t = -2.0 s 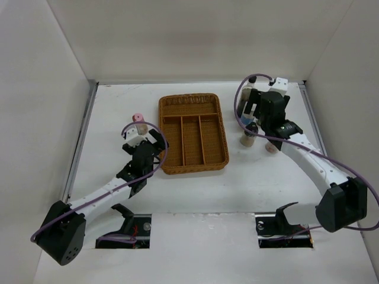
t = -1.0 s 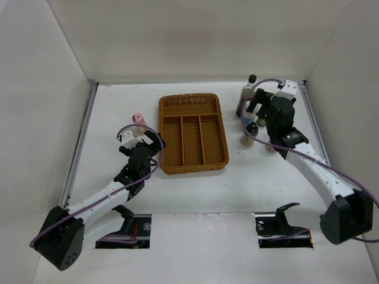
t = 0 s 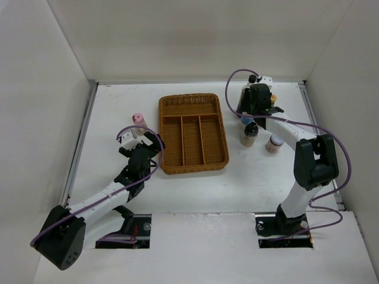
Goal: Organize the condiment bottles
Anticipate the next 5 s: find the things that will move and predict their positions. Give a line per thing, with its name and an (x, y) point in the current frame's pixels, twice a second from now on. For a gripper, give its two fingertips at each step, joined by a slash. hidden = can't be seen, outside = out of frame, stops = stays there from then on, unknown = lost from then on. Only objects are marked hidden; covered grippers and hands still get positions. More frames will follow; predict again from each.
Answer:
blue-label jar with silver lid: (248, 115) (231, 108) (194, 94) (190, 102) stops
tall dark sauce bottle with black cap: (246, 98) (246, 98) (246, 98) (246, 98) (246, 98) (246, 98) (246, 98) (245, 97) (236, 93) (215, 84) (209, 91)
robot's right gripper: (245, 105)/(257, 107) (229, 99)/(243, 99) (186, 85)/(199, 83) (179, 98)/(196, 94) (218, 57)/(240, 58) (244, 75)/(263, 77) (247, 76)/(258, 78) (248, 79)/(255, 80) (233, 72)/(241, 72) (212, 61)/(219, 60) (203, 78)/(210, 77)

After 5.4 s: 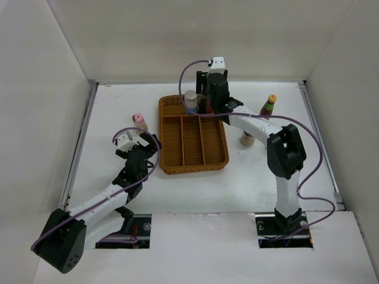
black-capped spice shaker: (249, 135) (249, 135) (249, 135) (237, 133) (205, 130) (191, 127) stops
yellow-capped red sauce bottle: (266, 111) (266, 111) (266, 111) (266, 111) (266, 111) (266, 111) (266, 111) (263, 112) (245, 114) (213, 117) (211, 120)
robot's right gripper: (200, 81)/(216, 80) (231, 95)/(252, 98) (243, 126)/(260, 129) (223, 117)/(238, 117) (184, 114)/(198, 112) (187, 116)/(205, 113) (260, 92)/(278, 100) (269, 97)/(276, 99) (245, 92)/(253, 93) (211, 102)/(219, 101) (201, 104)/(216, 103)

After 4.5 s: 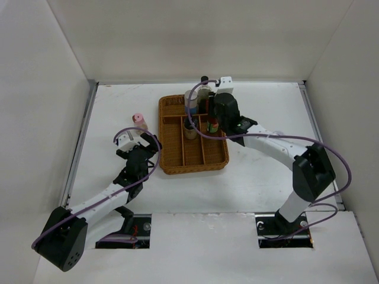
short jar with white lid: (275, 143) (275, 143) (275, 143) hidden hidden hidden hidden hidden (214, 144) stops
robot's left gripper: (137, 145)/(154, 135) (137, 145)/(154, 135) (138, 145)/(155, 135) (139, 144)/(156, 134) (140, 145)/(157, 136) (139, 144)/(156, 135) (137, 144)/(154, 134) (130, 134)/(147, 123) (129, 132)/(145, 122) (127, 119)/(140, 111) (133, 120)/(142, 114)
robot's right gripper: (211, 102)/(218, 101) (200, 104)/(216, 102) (268, 107)/(288, 117) (272, 127)/(289, 137) (271, 127)/(288, 138) (271, 138)/(283, 145) (238, 132)/(253, 134) (208, 140)/(222, 137) (203, 137)/(223, 134) (223, 130)/(243, 131) (221, 132)/(240, 133)

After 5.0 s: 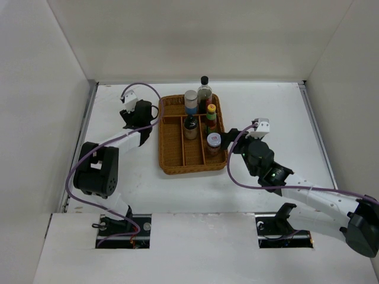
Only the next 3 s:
robot's left gripper: (133, 120)/(142, 114) (137, 118)/(146, 113) (160, 118)/(170, 115) (166, 120)/(175, 118) (150, 114)/(171, 108) (124, 149)/(139, 136) (126, 152)/(142, 138)
robot's right gripper: (221, 132)/(240, 133) (222, 131)/(241, 133) (223, 132)/(242, 134) (225, 132)/(244, 134) (227, 131)/(245, 134) (241, 129)/(254, 134) (245, 130)/(256, 137)

